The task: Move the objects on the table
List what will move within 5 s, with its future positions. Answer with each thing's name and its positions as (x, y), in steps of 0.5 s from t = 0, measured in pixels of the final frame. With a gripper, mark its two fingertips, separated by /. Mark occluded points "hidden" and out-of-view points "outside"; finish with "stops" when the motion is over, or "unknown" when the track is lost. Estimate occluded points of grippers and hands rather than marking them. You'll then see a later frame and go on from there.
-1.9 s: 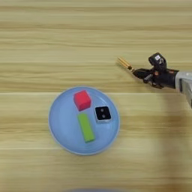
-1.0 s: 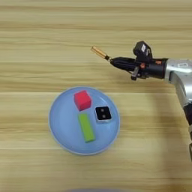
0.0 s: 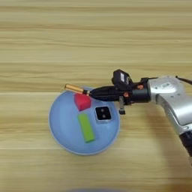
orange-handled screwdriver: (89, 93) (88, 100) (87, 106) (86, 112) (85, 112) (84, 111) (84, 111) (84, 111) (84, 111) (82, 113) (80, 114)
black robot gripper: (90, 92)/(89, 95) (89, 99)/(88, 101) (88, 105)/(88, 107) (87, 111)/(87, 113) (88, 92)/(86, 102) (89, 74)/(86, 92) (91, 57)/(86, 82) (94, 54)/(88, 83) (89, 65)/(82, 92) (86, 72)/(79, 99) (83, 80)/(75, 106)

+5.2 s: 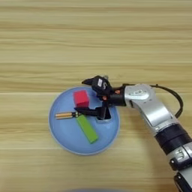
red cube: (81, 100) (81, 99) (82, 99) (86, 84) (91, 69) (109, 57) (117, 73) stops
black robot gripper: (82, 83)/(74, 108) (80, 87)/(74, 109) (80, 91)/(75, 108) (84, 76)/(79, 92) (89, 62)/(83, 76) (108, 51)/(100, 62) (116, 67)/(109, 77) (116, 60)/(106, 72) (116, 52)/(103, 67) (111, 47)/(98, 66) (98, 46)/(88, 71)

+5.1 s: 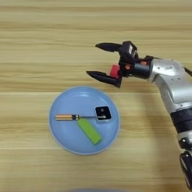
orange-handled screwdriver: (80, 117) (80, 117) (80, 117) (79, 118) (78, 120) (78, 118) (78, 112) (81, 93) (90, 75) (108, 63) (120, 64)
black robot gripper: (95, 46)/(86, 72) (80, 72)/(77, 104) (76, 93)/(77, 126) (72, 107)/(74, 136) (71, 110)/(72, 129) (71, 112)/(71, 124) (71, 110)/(71, 117) (74, 91)/(73, 97) (84, 72)/(82, 78) (102, 60)/(100, 66) (114, 61)/(112, 66)

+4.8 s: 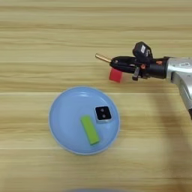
orange-handled screwdriver: (117, 62) (123, 66) (127, 77) (129, 85) (129, 87) stops
black robot gripper: (112, 59)/(109, 64) (117, 63)/(115, 68) (122, 74)/(120, 79) (123, 81)/(121, 86) (124, 81)/(121, 88) (125, 76)/(119, 89) (124, 68)/(116, 86) (121, 57)/(112, 79) (117, 54)/(108, 78) (113, 55)/(103, 80) (108, 57)/(99, 82)

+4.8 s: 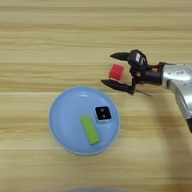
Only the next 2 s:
black robot gripper: (110, 56)/(101, 81) (105, 59)/(97, 85) (101, 64)/(94, 91) (96, 72)/(92, 100) (93, 78)/(89, 107)

